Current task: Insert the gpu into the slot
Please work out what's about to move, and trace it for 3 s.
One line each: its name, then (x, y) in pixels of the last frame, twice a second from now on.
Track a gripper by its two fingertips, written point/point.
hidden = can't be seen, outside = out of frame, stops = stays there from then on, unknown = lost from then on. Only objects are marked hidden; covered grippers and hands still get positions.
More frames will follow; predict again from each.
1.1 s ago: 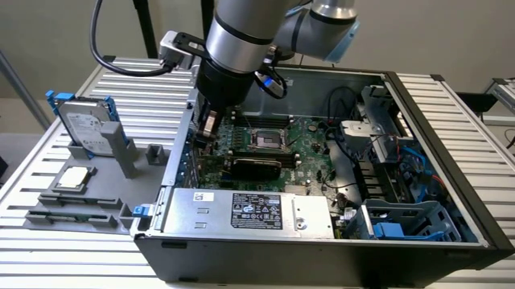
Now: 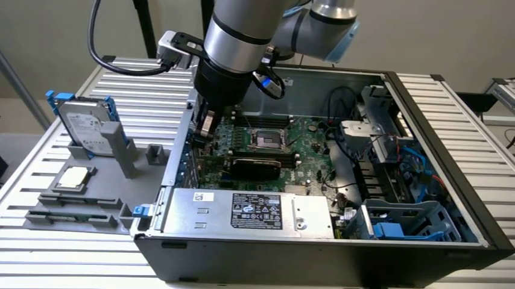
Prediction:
gripper: (198, 144)/(198, 145) (198, 144)/(198, 144) (200, 142)/(200, 142) (206, 143)/(206, 144) (216, 145)/(216, 145) (227, 146)/(227, 146) (237, 147)/(237, 147)

